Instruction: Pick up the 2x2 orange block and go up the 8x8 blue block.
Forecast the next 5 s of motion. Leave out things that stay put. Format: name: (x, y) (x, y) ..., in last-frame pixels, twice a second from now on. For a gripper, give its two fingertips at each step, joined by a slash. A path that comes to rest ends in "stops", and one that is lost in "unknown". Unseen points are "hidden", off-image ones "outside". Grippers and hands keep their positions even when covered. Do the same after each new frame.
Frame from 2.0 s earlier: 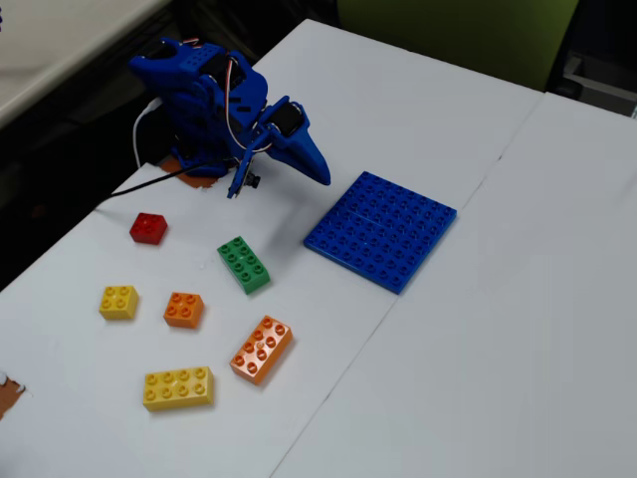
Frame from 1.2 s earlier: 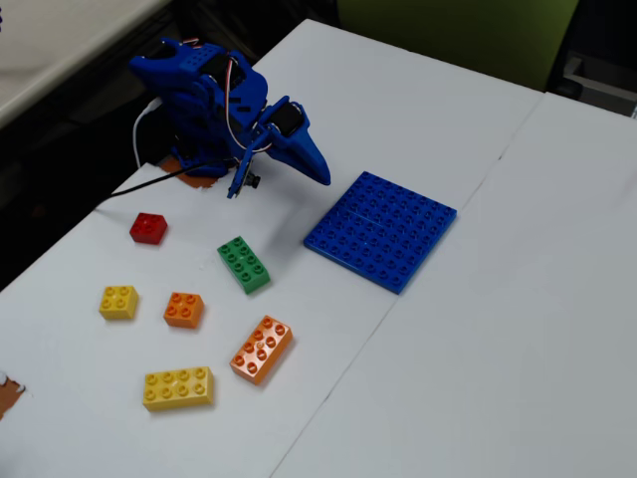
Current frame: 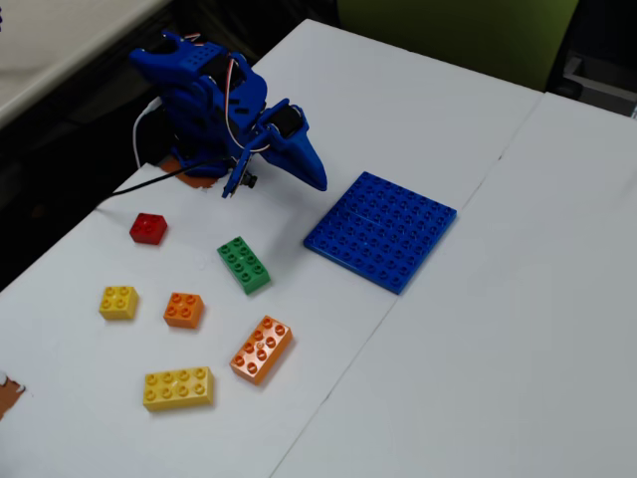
blue robot gripper: (322, 190)/(325, 187) (312, 172)/(316, 167) (262, 187)/(271, 181) (208, 218)/(221, 204) (178, 274)/(187, 248) (170, 305)/(182, 275) (170, 327)/(182, 295) (172, 325)/(183, 297) (175, 321)/(185, 294) (181, 320)/(187, 293) (179, 317)/(186, 290)

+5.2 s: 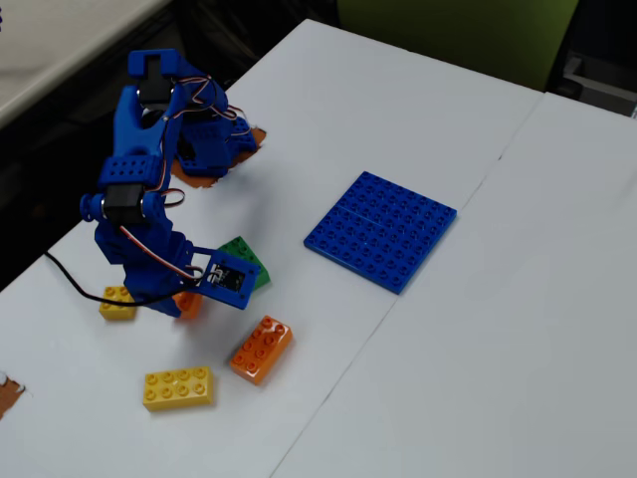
small orange 2x2 block: (183, 302) (215, 254) (282, 214) (342, 186) (370, 178) (376, 181) (376, 182) (375, 186) stops
blue robot gripper: (178, 316)/(186, 289) (205, 268)/(220, 240) (271, 227)/(293, 201) (330, 198)/(352, 173) (360, 190)/(380, 165) (366, 193)/(386, 168) (366, 194)/(386, 169) (364, 198)/(385, 173) stops

